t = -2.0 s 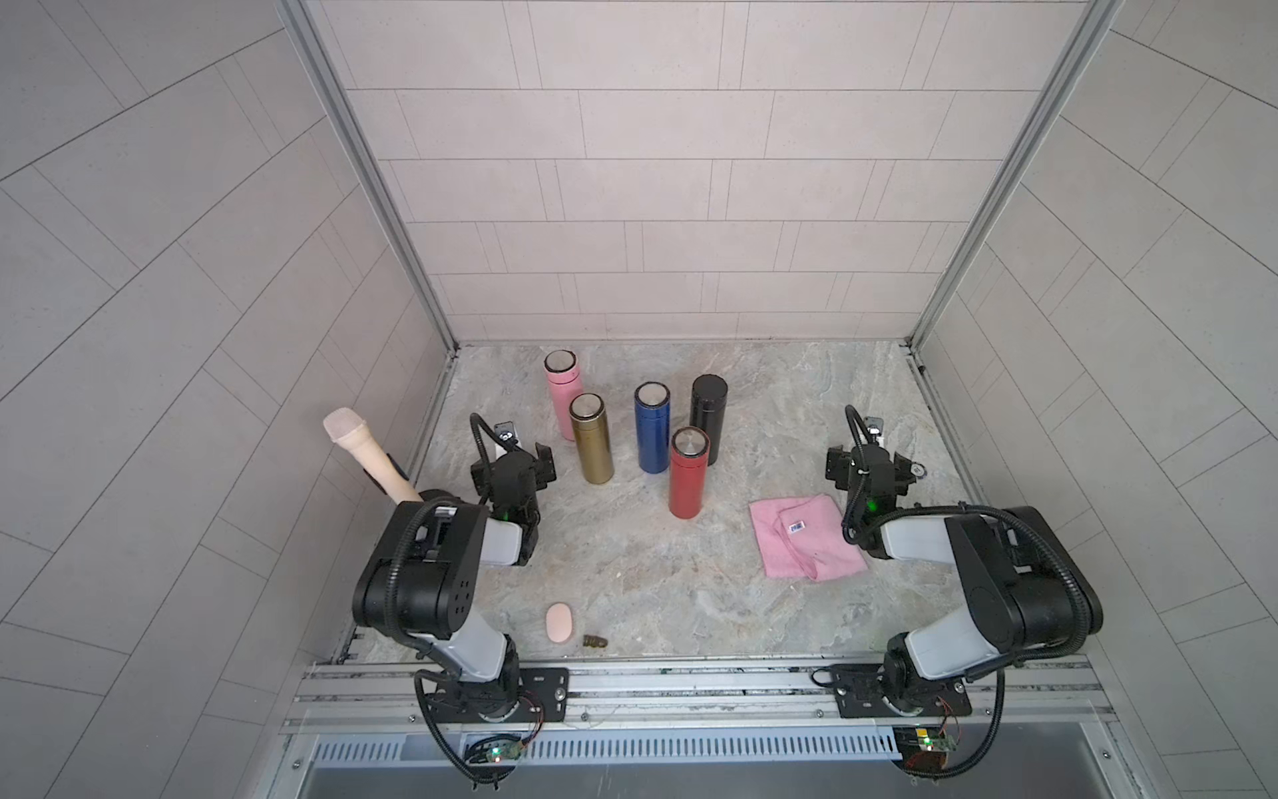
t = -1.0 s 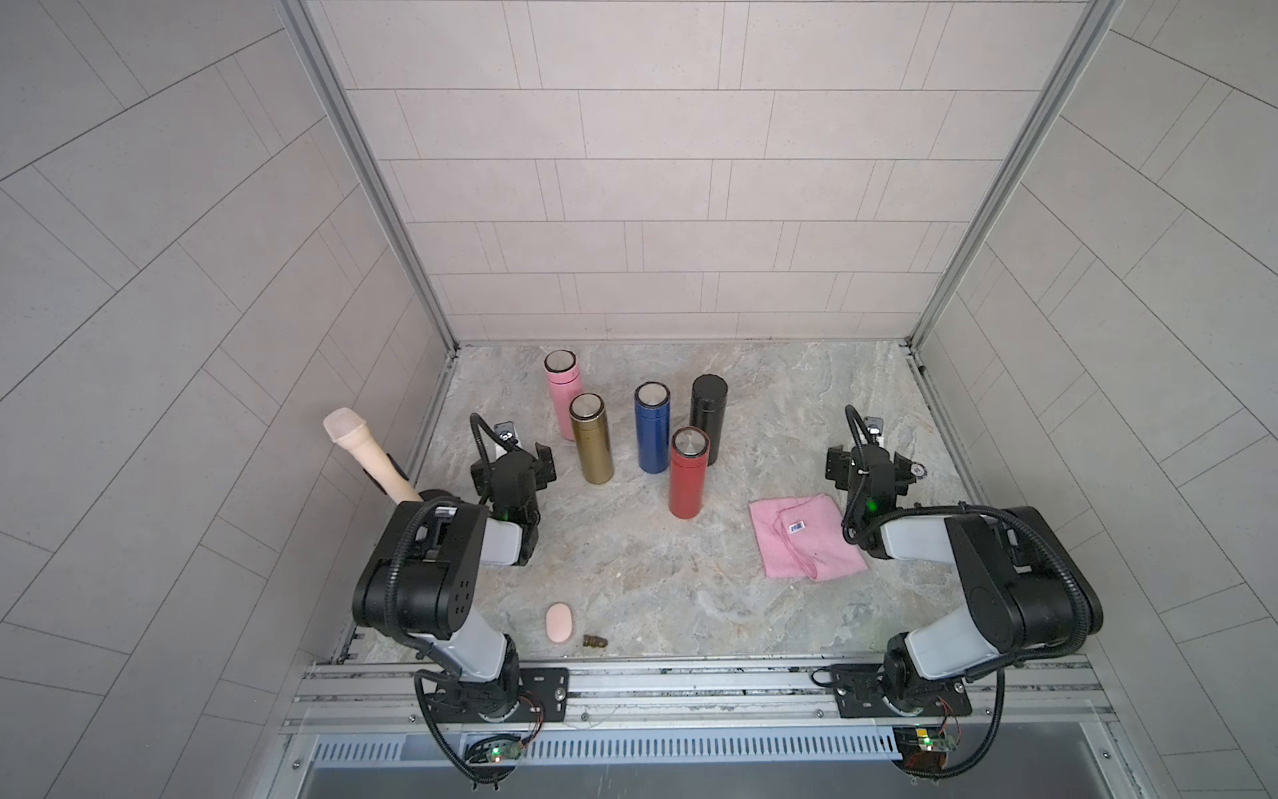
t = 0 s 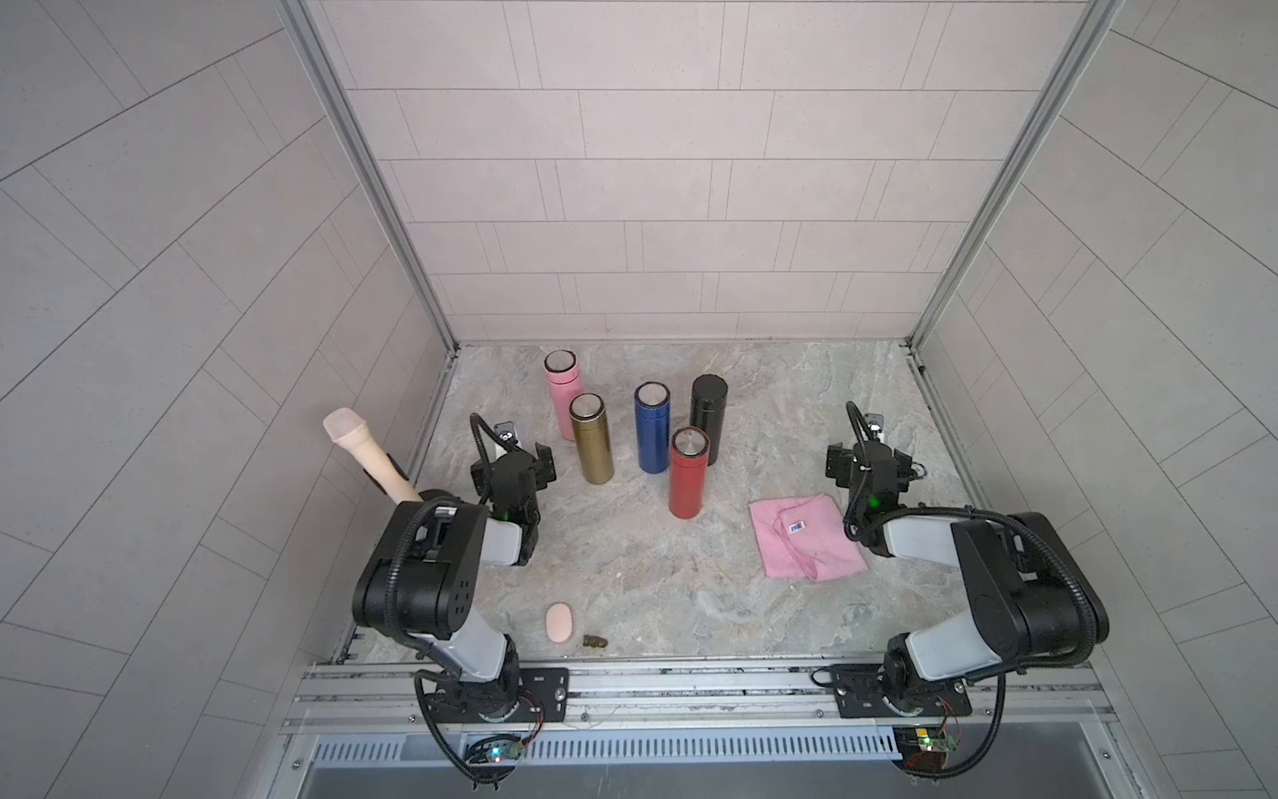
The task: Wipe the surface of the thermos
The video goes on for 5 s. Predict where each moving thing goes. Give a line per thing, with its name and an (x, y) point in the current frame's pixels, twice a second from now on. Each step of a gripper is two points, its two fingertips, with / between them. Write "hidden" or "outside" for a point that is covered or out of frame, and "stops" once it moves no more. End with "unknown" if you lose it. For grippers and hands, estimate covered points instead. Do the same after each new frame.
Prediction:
pink thermos: (567, 396) (567, 396) (567, 396) (567, 396) (567, 396) (567, 396) (567, 396) (567, 396) (563, 391) (558, 386) (520, 330)
left gripper: (481, 465)/(547, 451) (471, 465)/(537, 446) (461, 462)/(532, 435) (442, 413)/(526, 380) (502, 366)/(565, 358) (528, 356)/(583, 350) (538, 369)/(592, 363) (541, 373)/(591, 369) (539, 370)/(586, 367) (536, 366)/(580, 364) (487, 317)/(533, 310)
right gripper: (835, 453)/(907, 461) (845, 411)/(926, 428) (829, 430)/(916, 418) (835, 461)/(946, 447) (811, 478)/(907, 436) (803, 479)/(894, 430) (803, 478)/(891, 428) (801, 477)/(889, 427) (805, 475)/(891, 426) (810, 472)/(894, 424) (826, 486)/(913, 442)

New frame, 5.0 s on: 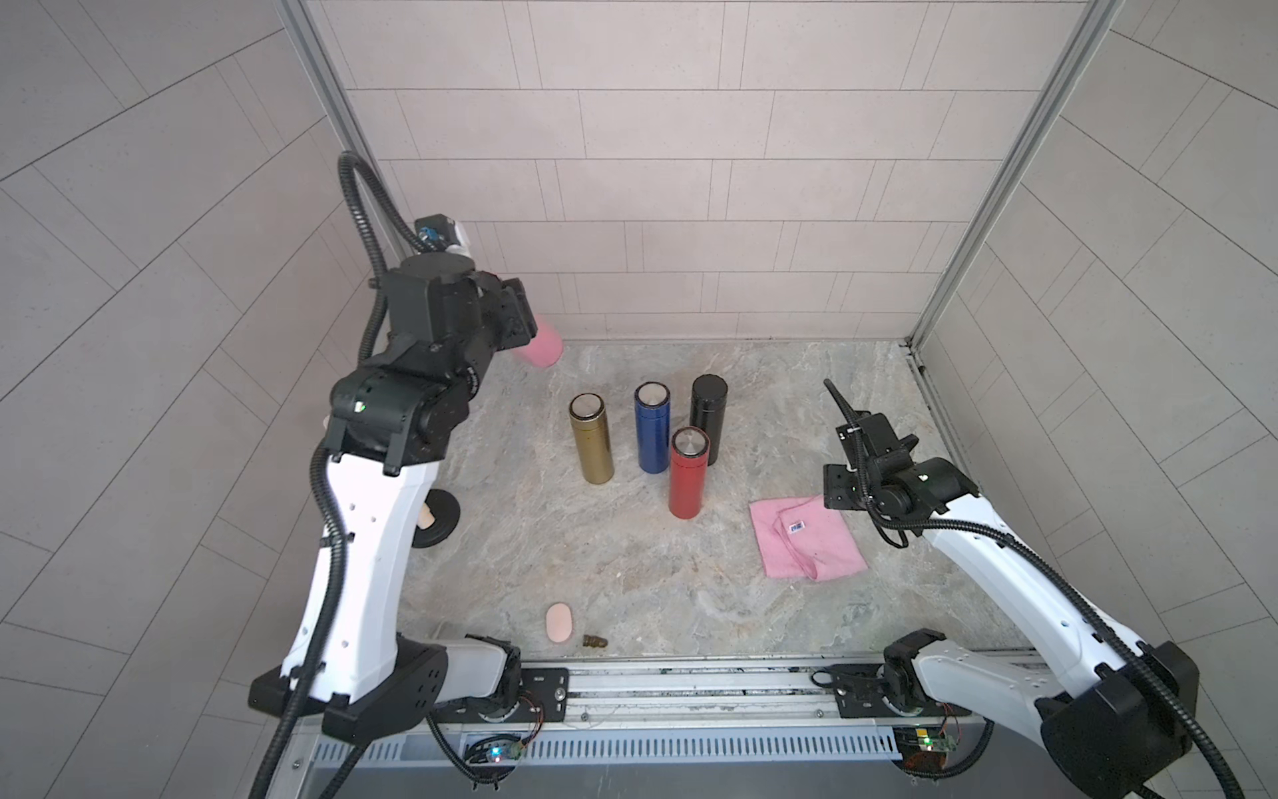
pink thermos: (517, 326) (539, 481) (571, 531) (600, 534) (629, 538) (665, 535) (692, 539) (708, 539) (724, 539) (721, 541) (711, 551)
pink cloth: (807, 537) (807, 537) (807, 537) (803, 540) (799, 542) (775, 546) (758, 569) (761, 582) (733, 578) (776, 570) (759, 572)
left gripper: (483, 314)/(529, 306) (511, 473)/(543, 439) (539, 519)/(571, 485) (578, 526)/(607, 495) (617, 534)/(644, 505) (659, 537)/(683, 507) (694, 542)/(714, 511) (715, 543)/(732, 509) (739, 538)/(752, 504) (735, 545)/(755, 516) (715, 574)/(738, 544)
right gripper: (827, 487)/(915, 443) (817, 515)/(903, 465) (783, 535)/(849, 485) (785, 537)/(830, 502) (792, 539)/(813, 521) (779, 550)/(787, 542) (759, 571)/(767, 563) (757, 583)/(765, 575) (723, 570)/(731, 562) (769, 571)/(777, 565) (753, 573)/(760, 566)

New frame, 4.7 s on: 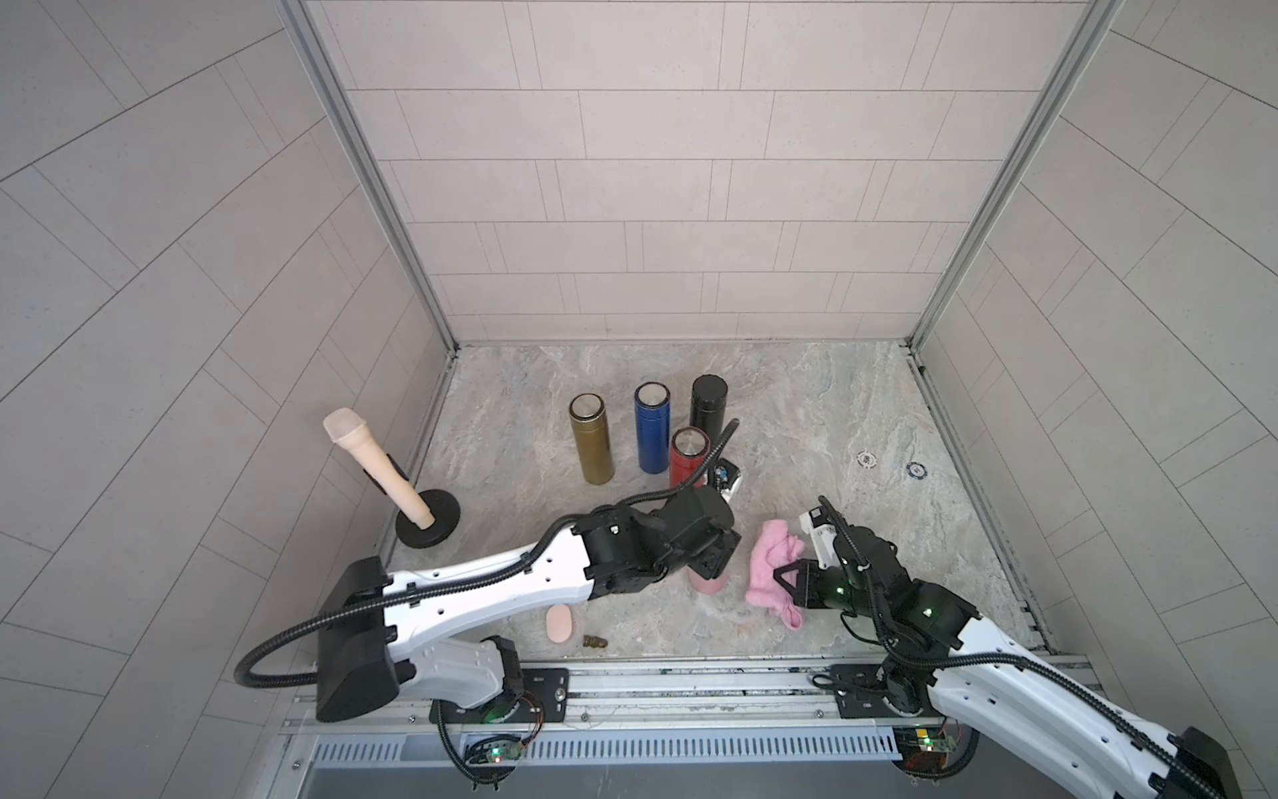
pink thermos: (709, 547) (713, 553) (715, 551) (722, 545) (741, 549) (755, 551) (757, 549) (753, 545) (749, 541) (721, 539) (725, 547)
pink cloth: (777, 571) (743, 573) (746, 532) (760, 580) (764, 597) (765, 593) (763, 597) (739, 585) (765, 585) (787, 553) (763, 555)
left gripper: (715, 567)/(737, 537) (715, 579)/(739, 549) (714, 580)/(736, 550) (731, 556)/(752, 528) (758, 551)/(773, 523) (773, 551)/(789, 523) (775, 549)/(791, 521) (773, 543)/(789, 513) (769, 541)/(785, 513) (733, 563)/(757, 535) (723, 581)/(747, 553)
right gripper: (771, 573)/(779, 567) (737, 573)/(743, 565) (732, 534)/(738, 526) (746, 577)/(754, 570) (750, 593)/(758, 586) (755, 579)/(761, 571) (747, 589)/(755, 583) (727, 571)/(735, 563) (755, 579)/(763, 573) (779, 553)/(787, 547) (753, 547)/(759, 539)

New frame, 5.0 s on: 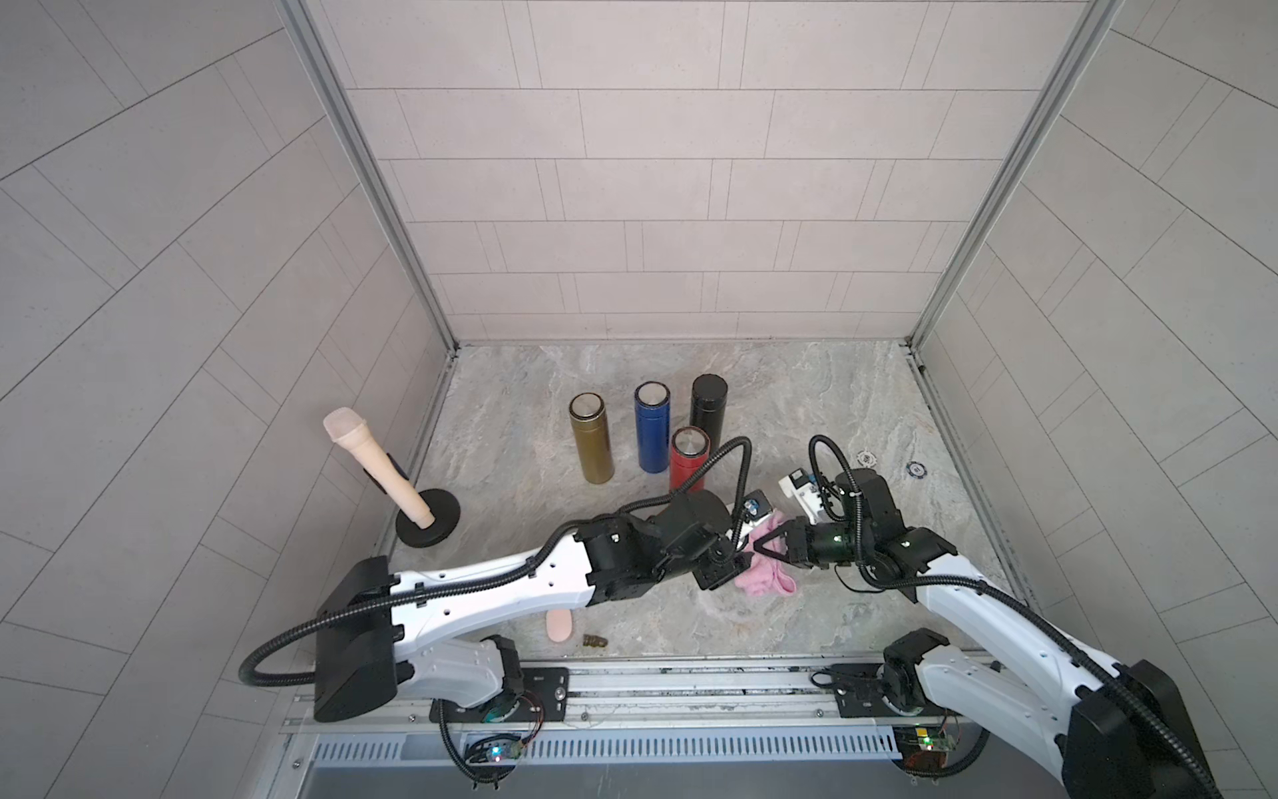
pink thermos: (725, 547) (721, 543) (724, 552) (727, 561) (731, 565) (751, 535) (773, 523) stops
pink cloth: (763, 555) (761, 551) (763, 559) (765, 567) (767, 557) (787, 581) (773, 573) (759, 575) (769, 573) (773, 568) (782, 570)
left gripper: (723, 581)/(747, 553) (715, 573)/(743, 545) (714, 578)/(746, 551) (713, 583)/(749, 557) (717, 583)/(751, 557) (759, 555)/(781, 525) (793, 521)/(811, 495) (791, 516)/(809, 489) (794, 523)/(812, 496) stops
right gripper: (753, 547)/(759, 539) (751, 547)/(757, 539) (752, 559)/(758, 551) (753, 571)/(759, 563) (755, 557)/(761, 549) (773, 581)/(781, 575) (759, 571)/(767, 565) (744, 573)/(752, 567) (756, 569)/(764, 563) (764, 555)/(772, 549) (774, 565)/(782, 559)

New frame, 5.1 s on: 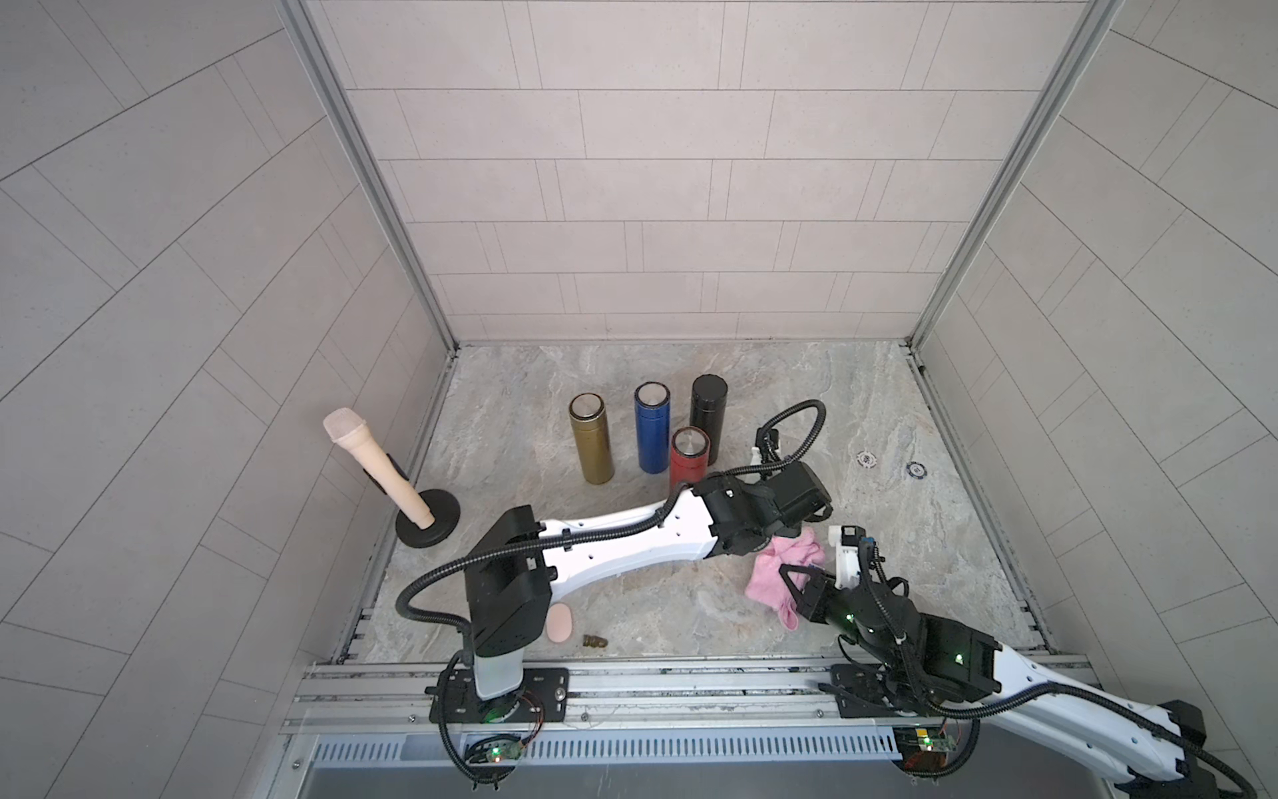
pink thermos: (779, 519) (734, 534) (733, 533) (735, 533) (733, 533) (730, 531) (728, 529) (727, 529) (729, 527) (733, 529) (739, 531)
pink cloth: (785, 571) (800, 551) (772, 543) (768, 513) (765, 545) (768, 546) (783, 524) (793, 505) (785, 497) (763, 493) (763, 485)
left gripper: (803, 523)/(821, 497) (744, 552)/(767, 522) (731, 564)/(758, 535) stops
right gripper: (777, 569)/(785, 563) (792, 551)/(800, 545) (766, 539)/(772, 533) (759, 515)/(765, 509) (754, 547)/(759, 541) (757, 546)/(763, 539) (772, 524)/(779, 518) (781, 507)/(789, 501) (777, 499)/(785, 493) (751, 495)/(759, 489) (753, 489)/(761, 483)

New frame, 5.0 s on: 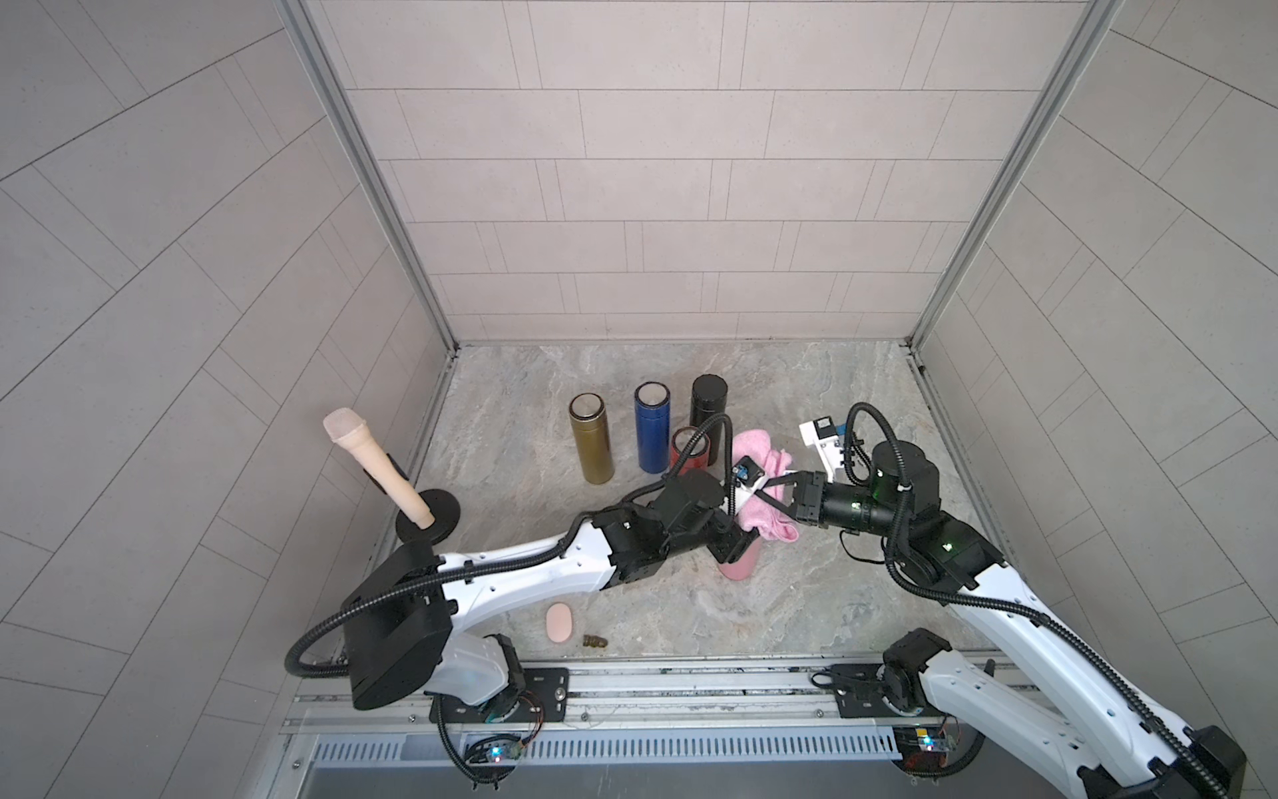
pink thermos: (739, 531) (745, 534) (750, 536) (751, 537) (753, 537) (754, 536) (752, 520) (767, 474) (779, 454) (772, 457) (760, 461)
pink cloth: (763, 485) (757, 477) (765, 487) (772, 495) (762, 476) (805, 513) (835, 523) (808, 532) (797, 539) (809, 532) (814, 531)
left gripper: (729, 559)/(759, 531) (734, 561)/(769, 530) (737, 563)/(774, 531) (738, 563)/(776, 531) (741, 562)/(780, 529) (742, 562)/(776, 529) (743, 538)/(774, 499) (751, 490)/(777, 445) (761, 469)/(784, 421) (754, 471)/(775, 422) (742, 475)/(762, 425)
right gripper: (753, 489)/(761, 483) (745, 478)/(752, 471) (755, 488)/(762, 481) (765, 497)/(771, 490) (751, 479)/(757, 471) (799, 517)/(807, 511) (827, 524)/(835, 520) (798, 526)/(806, 522) (788, 535)/(796, 529) (801, 530)/(809, 524) (806, 529)/(814, 523)

